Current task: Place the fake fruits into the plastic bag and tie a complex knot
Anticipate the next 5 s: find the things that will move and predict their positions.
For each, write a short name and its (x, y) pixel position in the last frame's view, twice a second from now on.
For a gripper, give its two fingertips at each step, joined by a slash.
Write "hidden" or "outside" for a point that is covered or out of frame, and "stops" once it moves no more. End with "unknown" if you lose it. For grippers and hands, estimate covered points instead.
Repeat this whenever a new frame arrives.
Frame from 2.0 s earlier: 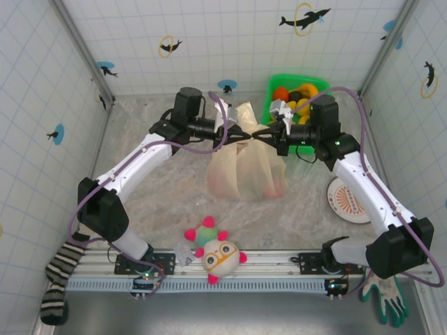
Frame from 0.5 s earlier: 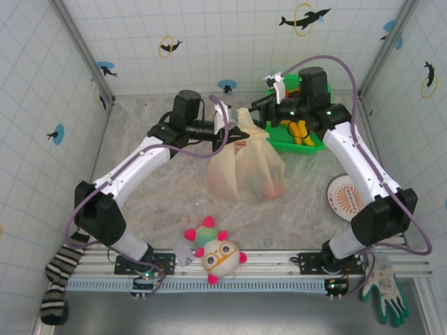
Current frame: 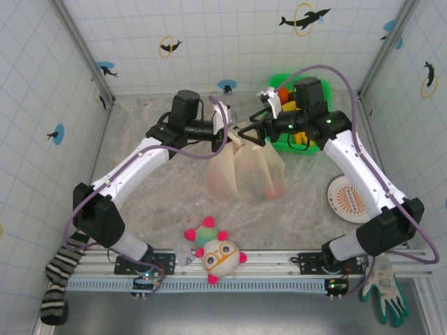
robot's left gripper: (247, 135)/(247, 135) (247, 138)/(247, 138) (247, 142)/(247, 143) (249, 141)/(249, 141) (249, 142)/(249, 142) (243, 133)/(246, 143) (228, 125)/(234, 148) (239, 138)/(243, 156) (241, 143)/(243, 150) (241, 147)/(241, 147) (241, 146)/(241, 147)
robot's right gripper: (240, 134)/(250, 120) (238, 142)/(249, 128) (250, 131)/(261, 118) (243, 147)/(254, 133) (245, 155)/(252, 145) (249, 149)/(249, 149) (249, 148)/(250, 148) (249, 148)/(250, 148) (250, 148)/(251, 147) (248, 154)/(255, 142) (245, 151)/(252, 138)

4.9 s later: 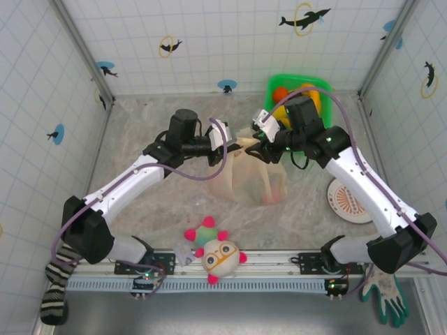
robot's left gripper: (241, 147)/(241, 147) (241, 145)/(241, 146) (223, 129)/(229, 144) (218, 105)/(226, 119) (234, 119)/(236, 137) (241, 132)/(241, 149) (244, 134)/(244, 153) (245, 129)/(245, 146) (222, 124)/(232, 144) (237, 131)/(249, 147) (239, 131)/(241, 134)
robot's right gripper: (246, 152)/(254, 138) (244, 147)/(246, 144) (246, 143)/(246, 143) (246, 142)/(246, 142) (247, 141)/(247, 141) stops

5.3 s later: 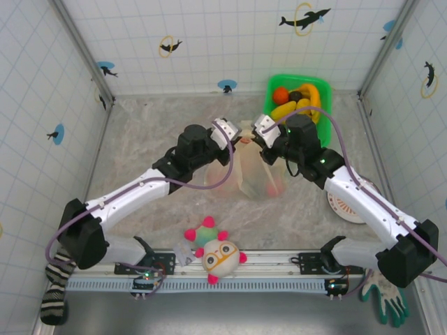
robot's left gripper: (240, 135)/(241, 136) (207, 107)/(219, 118) (237, 113)/(242, 128) (246, 128)/(248, 144) (246, 129)/(248, 144) (249, 136)/(249, 141) (249, 139)/(249, 139) stops
robot's right gripper: (252, 137)/(252, 137) (254, 134)/(254, 134) (254, 135)/(254, 135) (254, 136)/(254, 136) (253, 137)/(253, 137) (252, 137)/(253, 137) (252, 138)/(255, 135) (250, 146)/(263, 130) (272, 152)/(282, 146) (247, 157)/(254, 158) (253, 148)/(262, 149)

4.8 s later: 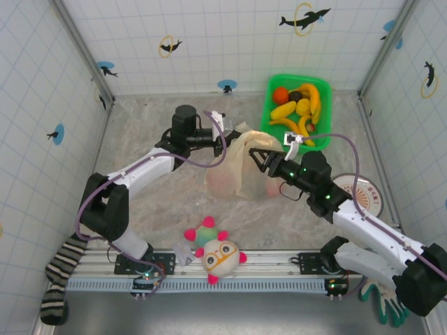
translucent beige plastic bag with fruit: (245, 166) (245, 166) (245, 166) (245, 165) (245, 165) (249, 168) (254, 171) (258, 174) stops
robot's left gripper: (247, 138)/(247, 138) (247, 138)/(247, 138) (247, 138)/(247, 139) (247, 139)/(247, 139) (241, 130)/(241, 131) (222, 133)/(223, 133) (203, 146)/(203, 146) (178, 142)/(178, 142) (142, 131)/(166, 127) (125, 158)/(150, 148) (129, 157)/(154, 151)
robot's right gripper: (251, 150)/(259, 152) (254, 145)/(264, 145) (254, 145)/(260, 143) (259, 141)/(263, 140) (263, 143)/(264, 143) (273, 161)/(273, 161) (291, 166)/(292, 166) (301, 171)/(305, 172) (329, 138)/(358, 144) (334, 170)/(359, 181) (317, 155)/(342, 161)

